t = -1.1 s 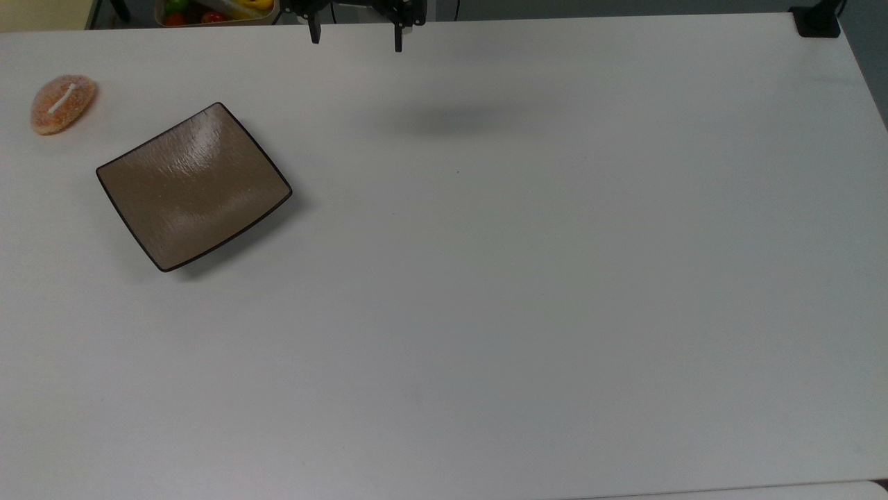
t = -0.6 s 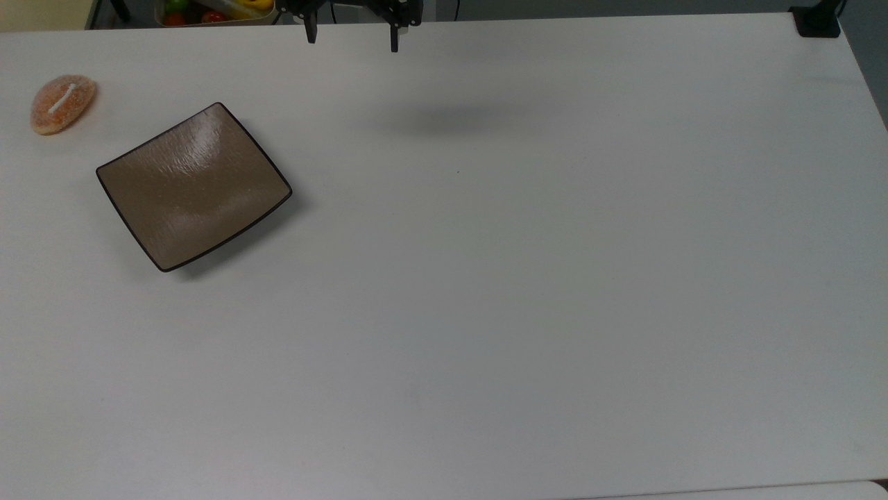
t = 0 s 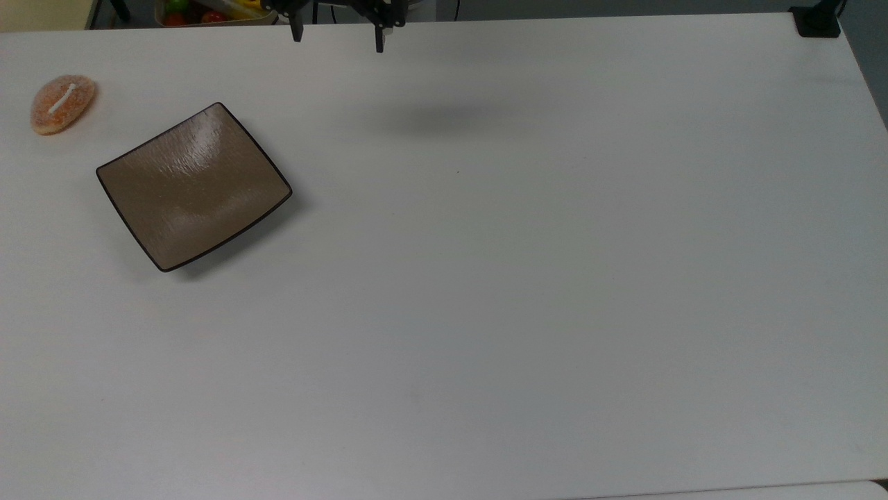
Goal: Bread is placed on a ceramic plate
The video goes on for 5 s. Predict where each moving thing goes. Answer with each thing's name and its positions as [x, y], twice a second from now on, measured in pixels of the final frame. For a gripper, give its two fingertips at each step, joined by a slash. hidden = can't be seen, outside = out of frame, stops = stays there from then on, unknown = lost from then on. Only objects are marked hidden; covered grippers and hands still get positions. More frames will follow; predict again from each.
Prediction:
bread roll: [64, 104] [64, 104] [64, 104] [64, 104] [64, 104] [64, 104] [64, 104] [61, 104] [45, 97] [27, 98] [60, 131]
black robot gripper: [297, 40]/[380, 51] [234, 32]/[312, 50] [132, 29]/[202, 59] [74, 54]/[134, 91] [23, 66]/[77, 105] [22, 73]/[74, 109] [30, 84]/[77, 119] [41, 93]/[73, 119] [36, 92]/[51, 108] [15, 91]/[30, 108] [50, 123]/[65, 140]

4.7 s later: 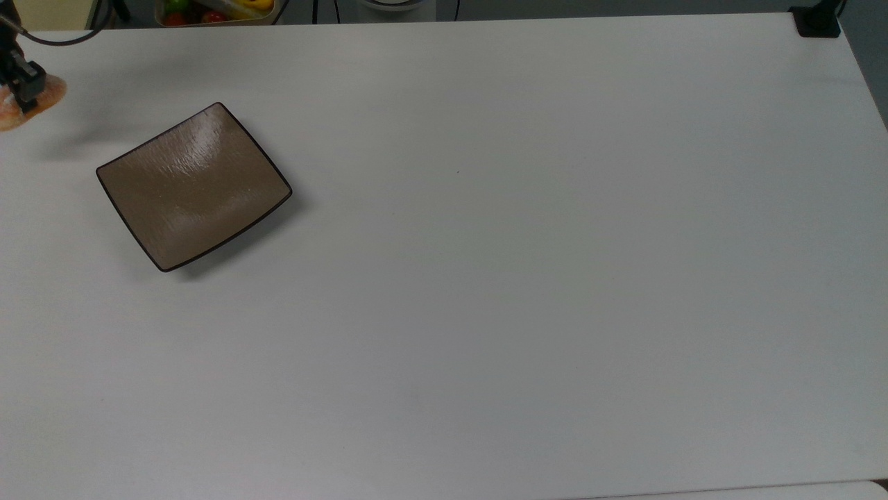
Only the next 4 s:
bread roll: [25, 103] [81, 147] [182, 175] [218, 185] [209, 183] stops
black robot gripper: [11, 96]/[26, 112] [73, 139]/[88, 156] [171, 167]/[189, 183] [209, 178]/[229, 193] [172, 174]/[224, 196] [123, 108]/[183, 136] [168, 50]/[239, 74] [251, 36]/[331, 53] [286, 46]/[367, 61]

